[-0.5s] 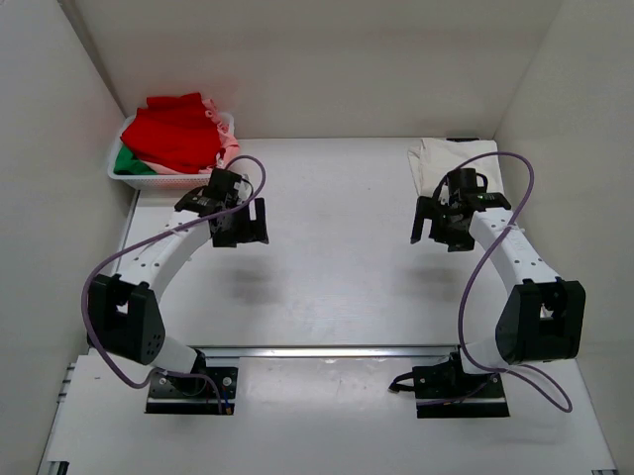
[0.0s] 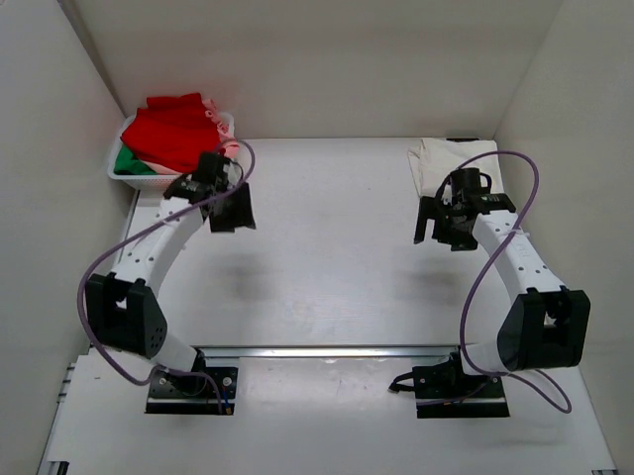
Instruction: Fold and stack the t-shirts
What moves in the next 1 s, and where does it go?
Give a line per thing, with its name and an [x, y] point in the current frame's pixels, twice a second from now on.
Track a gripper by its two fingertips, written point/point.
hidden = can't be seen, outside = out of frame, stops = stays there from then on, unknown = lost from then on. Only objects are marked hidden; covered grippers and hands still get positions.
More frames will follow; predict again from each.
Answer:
robot's left gripper: [233, 227]/[253, 223] [197, 149]/[217, 140] [202, 165]/[202, 165]
robot's right gripper: [417, 241]/[452, 248] [418, 228]/[436, 231] [415, 226]/[431, 228]

